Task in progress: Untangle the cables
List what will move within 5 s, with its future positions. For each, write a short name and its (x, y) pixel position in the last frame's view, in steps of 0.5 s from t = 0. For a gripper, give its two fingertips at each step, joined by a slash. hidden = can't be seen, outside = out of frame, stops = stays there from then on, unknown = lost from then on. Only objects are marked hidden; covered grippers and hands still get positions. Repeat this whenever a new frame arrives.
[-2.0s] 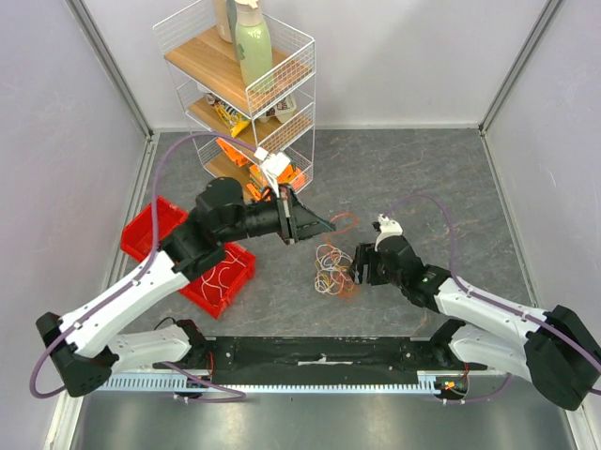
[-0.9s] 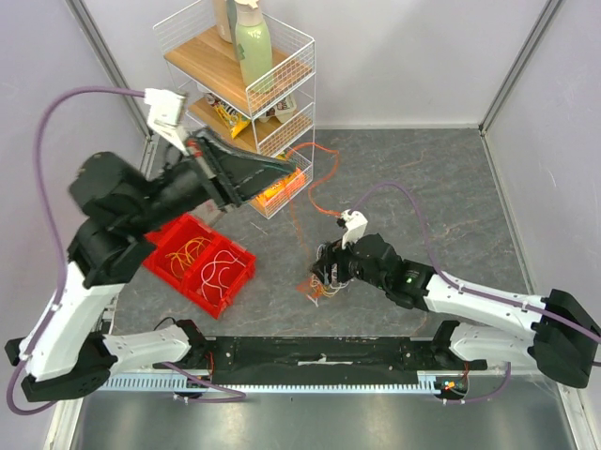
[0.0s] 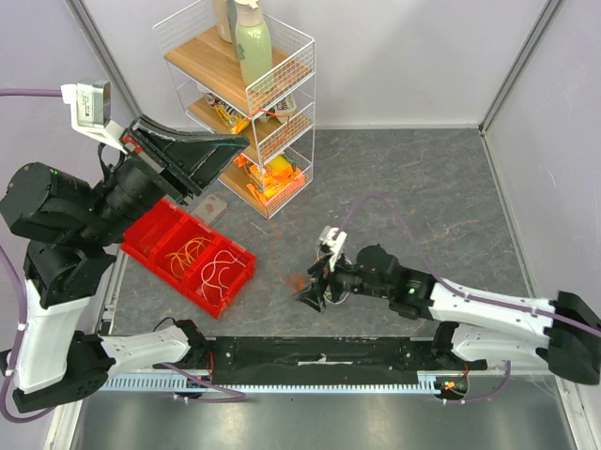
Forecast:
orange cable: (274, 195) (223, 195) (227, 198) (269, 228) (290, 235) (308, 244) (309, 262) (310, 277) (302, 266) (226, 221) (170, 222)
orange cable: (300, 281) (314, 265) (319, 267) (320, 273) (341, 263) (360, 254) stops
yellow cable: (322, 284) (321, 279) (323, 276) (324, 280) (348, 270) (368, 261) stops
white cable: (332, 275) (332, 274) (332, 274) (332, 274) (348, 265) (362, 257) stops
robot's left gripper: (245, 136)/(245, 136) (175, 142)/(175, 142) (222, 145)/(222, 145) (235, 174)/(235, 174) (259, 176)/(259, 176) (304, 233)/(304, 233) (306, 262)/(306, 262) (294, 258)/(316, 263) (301, 254)/(301, 254) (202, 210)/(202, 210) (150, 221)/(150, 221)
robot's right gripper: (294, 296)/(306, 273) (324, 247)/(338, 246) (350, 251)/(367, 248) (315, 276)/(316, 276) (374, 263)/(377, 264) (391, 254)/(400, 255) (382, 257)/(392, 257) (380, 255)/(389, 255) stops

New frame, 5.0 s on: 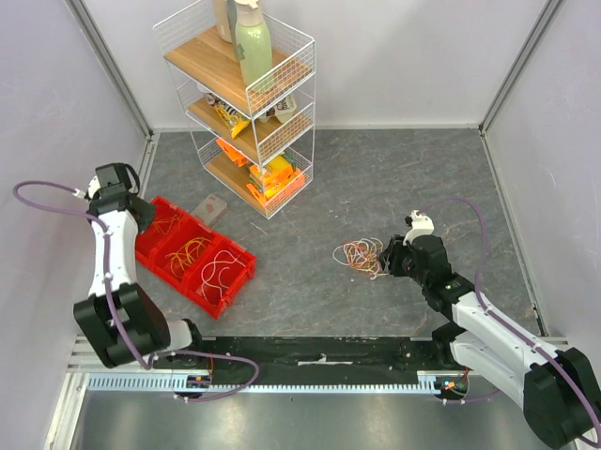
orange cable: (360, 254) (360, 254) (360, 254) (360, 254) (358, 255) (348, 259) (342, 275) (338, 274) (338, 260) (353, 254) (349, 253)
yellow cable: (368, 261) (368, 261) (368, 261) (368, 261) (365, 261) (352, 263) (344, 274) (346, 276) (354, 270) (377, 255) (375, 258)
white cable: (362, 257) (362, 257) (362, 257) (362, 257) (359, 257) (349, 259) (344, 270) (345, 270) (346, 267) (360, 259) (356, 258)
robot's left gripper: (150, 222)/(150, 222) (146, 231)/(147, 225) (149, 234)/(154, 203) (140, 240)/(146, 209) (202, 216)/(221, 198) (302, 277)/(320, 277) (322, 281)/(336, 281) (333, 267)/(338, 267) (321, 249)/(321, 249) (191, 210)/(191, 210) (276, 242)/(295, 245)
robot's right gripper: (378, 256)/(387, 255) (378, 256)/(387, 256) (377, 257)/(387, 257) (377, 258)/(387, 258) (370, 264)/(383, 263) (345, 280)/(345, 280) (341, 291)/(341, 291) (342, 290)/(342, 290) (363, 279)/(363, 279) (397, 264)/(397, 264) (367, 268)/(382, 267)

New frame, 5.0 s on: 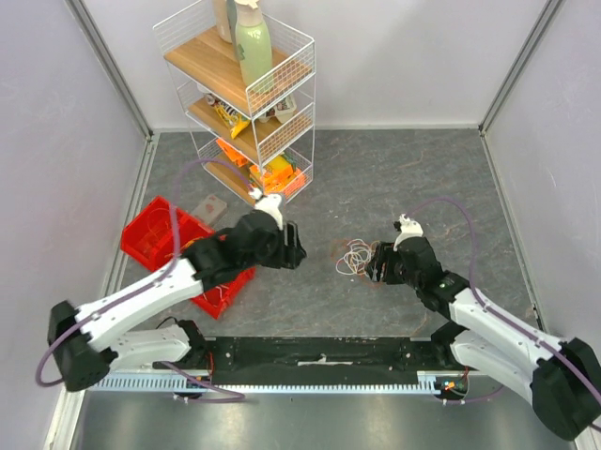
orange cable: (348, 253) (348, 253) (346, 250) (319, 208) (225, 193) (224, 201) (176, 189) (157, 221) (153, 228) stops
yellow cable: (375, 258) (375, 256) (374, 254) (362, 250) stops
robot's left gripper: (284, 250)/(305, 253) (320, 257)/(330, 258) (323, 252)/(323, 252) (275, 182)/(275, 182) (222, 181)/(222, 181) (199, 177)/(199, 177) (136, 144)/(136, 144) (99, 156)/(99, 156) (125, 208)/(125, 208) (148, 235)/(148, 235) (145, 241)/(156, 212)
robot's right gripper: (366, 267)/(384, 266) (368, 269)/(387, 268) (369, 273)/(388, 273) (369, 262)/(383, 262) (378, 260)/(382, 260) (378, 260)/(382, 260) (376, 261)/(380, 261) stops

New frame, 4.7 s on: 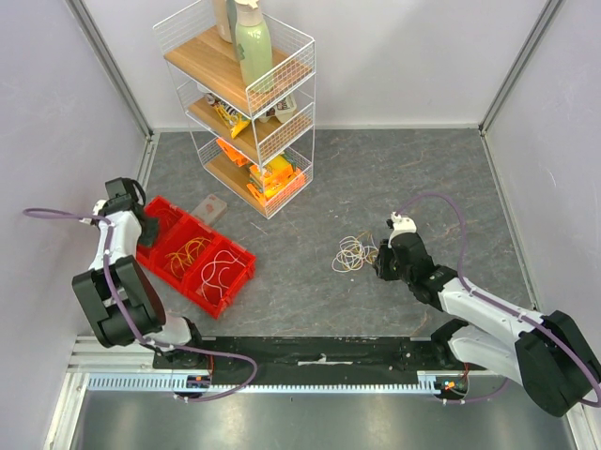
yellow cable: (363, 247) (356, 253) (336, 268) (325, 276) (326, 274) (328, 272) (321, 262) (293, 244) (254, 247) (257, 220) (190, 211)
white cable: (353, 254) (346, 260) (327, 275) (315, 286) (315, 288) (315, 290) (312, 291) (340, 278) (355, 273) stops
robot's left gripper: (153, 242)/(154, 238) (168, 221)/(183, 194) (279, 272)/(296, 270) (299, 279)/(317, 279) (312, 271)/(322, 271) (324, 255)/(324, 255) (319, 245)/(319, 245) (289, 229)/(289, 229) (220, 201)/(220, 201) (239, 175)/(239, 175) (162, 136)/(162, 136)
robot's right gripper: (375, 264)/(378, 263) (374, 266)/(378, 266) (344, 281)/(344, 281) (340, 289)/(340, 289) (341, 292)/(341, 292) (340, 290)/(354, 283) (321, 291)/(336, 280) (344, 266)/(349, 266) (384, 254)/(402, 258) (377, 263)/(397, 263) (375, 262)/(396, 262)

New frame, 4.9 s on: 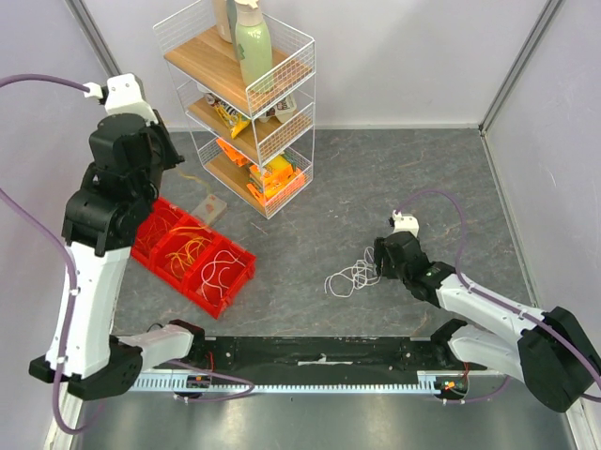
yellow cable: (192, 211) (178, 215) (165, 208) (159, 195) (156, 189) (161, 208) (162, 216) (160, 219) (156, 222) (148, 218) hidden
robot's left gripper: (167, 135)/(167, 135) (157, 185)/(157, 185) (135, 136)/(135, 136) (151, 128)/(151, 128) (127, 108)/(127, 108) (130, 144)/(130, 144) (72, 130)/(72, 130) (90, 116)/(90, 116) (111, 176)/(111, 176) (42, 144)/(42, 144) (103, 159)/(103, 159)

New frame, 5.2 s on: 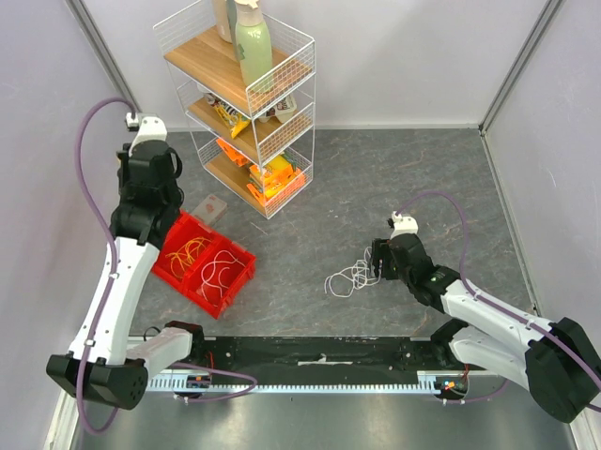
yellow cable: hidden (149, 218) (150, 218) (150, 218) (150, 215) (148, 198) (148, 196) (146, 191) (139, 190) (142, 201) (160, 228)
robot's left gripper: (119, 171)/(119, 171) (37, 118)/(37, 118) (98, 102)/(98, 102) (79, 118)/(79, 118) (89, 132)/(89, 132) (103, 128)/(103, 128) (114, 129)/(114, 129) (116, 123)/(116, 123) (84, 123)/(84, 123) (103, 93)/(103, 93) (112, 139)/(112, 139)
robot's right gripper: (370, 262)/(390, 260) (369, 262)/(390, 260) (355, 264)/(383, 257) (282, 248)/(306, 232) (173, 252)/(194, 235) (163, 245)/(176, 234) (157, 244)/(169, 233) (154, 233)/(163, 225) (174, 217)/(174, 217) (170, 225)/(178, 219) (194, 246)/(204, 236)

